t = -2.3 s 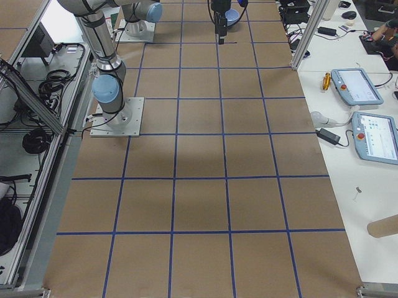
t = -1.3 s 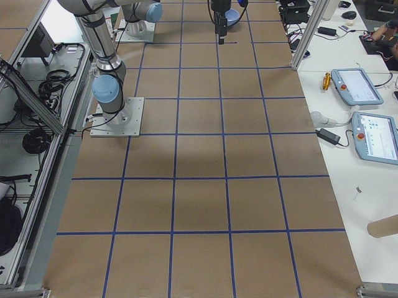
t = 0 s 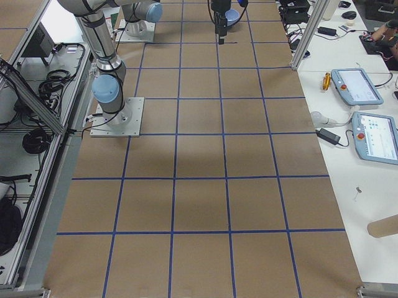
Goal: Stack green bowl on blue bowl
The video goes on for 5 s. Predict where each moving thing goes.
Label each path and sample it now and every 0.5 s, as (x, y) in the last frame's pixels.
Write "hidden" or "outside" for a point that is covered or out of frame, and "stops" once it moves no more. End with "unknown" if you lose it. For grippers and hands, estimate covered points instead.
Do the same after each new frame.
green bowl: hidden hidden hidden hidden hidden hidden (231, 6) (231, 9) (231, 14) stops

